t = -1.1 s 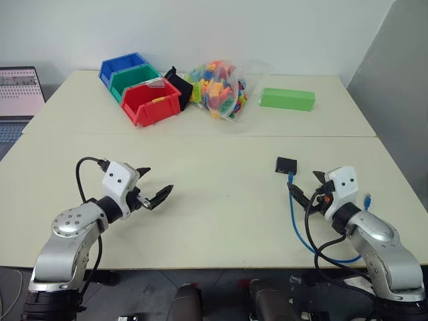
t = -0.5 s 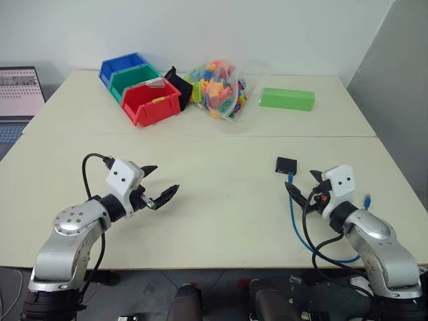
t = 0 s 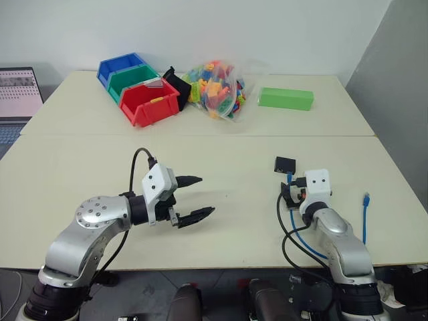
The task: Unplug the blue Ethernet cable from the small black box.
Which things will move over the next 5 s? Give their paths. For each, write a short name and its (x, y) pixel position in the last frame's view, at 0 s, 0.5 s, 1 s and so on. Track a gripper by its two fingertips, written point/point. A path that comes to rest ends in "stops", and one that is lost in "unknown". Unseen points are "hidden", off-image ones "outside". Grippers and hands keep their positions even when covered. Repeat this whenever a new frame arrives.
small black box: (286, 166) (286, 166) (250, 178) (213, 189) (210, 189) (207, 189) (203, 193) (203, 199) stops
blue Ethernet cable: (326, 230) (326, 230) (321, 222) (311, 212) (309, 211) (307, 210) (305, 210) (305, 213) stops
left gripper: (203, 179)/(215, 208) (203, 179)/(215, 207) (202, 181)/(212, 205) (204, 183)/(213, 203) (208, 186)/(214, 200) (212, 189)/(216, 198) (210, 195)/(213, 203) (210, 201)/(210, 210) stops
right gripper: (301, 178)/(282, 183) (293, 178)/(288, 179) (261, 177)/(259, 181) (229, 177)/(229, 183) (227, 176)/(227, 183) (224, 175)/(225, 183) (224, 173)/(225, 190) (224, 176)/(221, 193) (219, 185)/(217, 199) (218, 189)/(216, 200) (221, 193)/(220, 198)

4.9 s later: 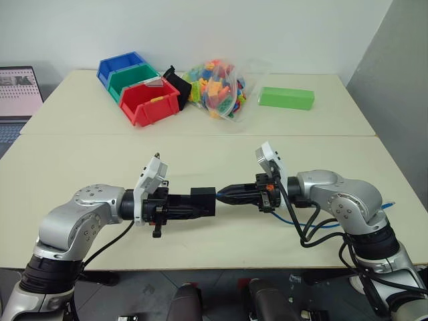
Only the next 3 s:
small black box: (203, 202) (199, 204) (187, 193) (179, 158) (168, 145) (161, 148) (155, 150)
blue Ethernet cable: (306, 214) (310, 219) (336, 193) stops
left gripper: (210, 203)/(211, 212) (205, 206)/(205, 215) (193, 194)/(195, 201) (179, 158)/(185, 163) (162, 151)/(172, 156) (148, 161)/(163, 168) (133, 171)/(152, 181)
right gripper: (217, 193)/(216, 198) (236, 193)/(235, 198) (289, 136)/(286, 138) (284, 124)/(265, 135) (264, 133)/(245, 151) (255, 146)/(238, 166) (253, 154)/(237, 177)

